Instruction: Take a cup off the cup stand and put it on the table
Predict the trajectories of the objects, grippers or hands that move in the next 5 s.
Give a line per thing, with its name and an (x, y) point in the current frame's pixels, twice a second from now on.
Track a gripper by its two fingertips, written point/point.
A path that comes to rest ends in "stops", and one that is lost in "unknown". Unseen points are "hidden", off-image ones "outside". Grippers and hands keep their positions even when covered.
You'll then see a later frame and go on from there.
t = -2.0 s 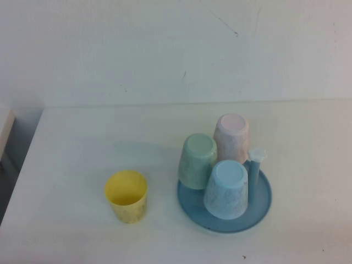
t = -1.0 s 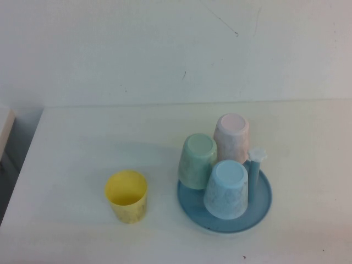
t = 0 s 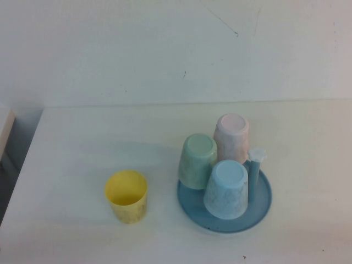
green cup: (197, 161) (197, 161) (197, 161) (197, 161) (197, 161) (197, 161) (197, 161) (198, 162) (201, 148) (207, 124) (212, 101)
pink cup: (232, 140) (232, 140) (232, 140) (232, 140) (232, 140) (232, 140) (232, 140) (232, 140) (234, 140) (238, 141) (243, 141)
robot's left gripper: outside outside (51, 251)/(51, 251) (58, 203)/(58, 203) (109, 182)/(110, 182) (179, 108)/(208, 129) (190, 133)/(215, 151) (188, 139)/(211, 158) (186, 143)/(210, 161) (187, 133)/(211, 149) (197, 82)/(225, 97)

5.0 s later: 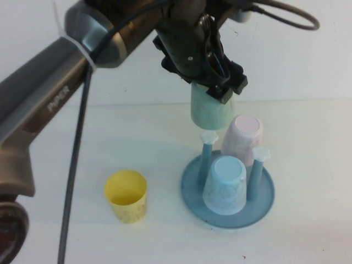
green cup: (212, 101) (232, 136) (252, 170) (263, 194) (244, 171) (238, 165) (239, 168) (239, 168) (237, 165) (234, 161) (232, 155)
robot's left gripper: (197, 82)/(225, 97) (214, 60)/(248, 71) (235, 181)/(266, 197) (222, 176)/(241, 168) (210, 179)/(223, 152) (209, 179)/(219, 144) (212, 184)/(222, 148) (212, 183)/(222, 148) (210, 180)/(220, 146) (208, 178)/(219, 144) (205, 171)/(216, 138)
robot's right gripper: outside outside outside outside outside outside (332, 254)/(341, 215) (295, 202)/(297, 170) (252, 209)/(248, 171) (225, 189)/(224, 184) (224, 183)/(224, 180)

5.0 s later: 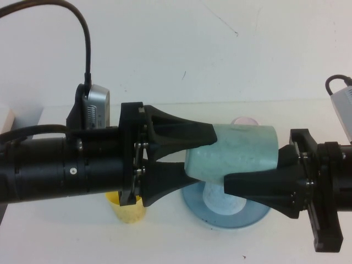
green cup: (232, 155) (232, 153) (232, 157) (298, 168) (351, 177) hidden (342, 195) stops
robot's left gripper: (205, 171)/(216, 138) (206, 171)/(218, 139) (176, 148)/(181, 117) (132, 130)/(135, 123) (124, 165)/(124, 165) (108, 182)/(109, 182) (107, 178)/(107, 179) (106, 178)/(107, 178) (106, 177)/(106, 177) (91, 155)/(91, 155) (42, 195)/(42, 195)
robot's right gripper: (224, 183)/(224, 180) (224, 182)/(224, 179) (226, 183)/(225, 181) (283, 218)/(283, 215) outside outside (337, 210)/(339, 208) (341, 208)/(343, 207) (334, 208)/(345, 201) outside outside

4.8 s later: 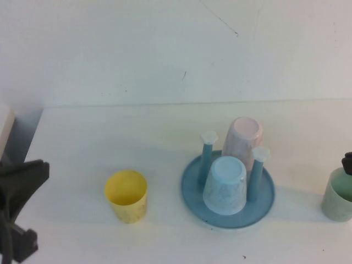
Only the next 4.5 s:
robot's left gripper: (53, 164)/(54, 164) (22, 220)/(23, 220) outside outside outside outside outside outside outside outside
robot's right gripper: (344, 166)/(345, 166) outside outside outside outside outside outside stops

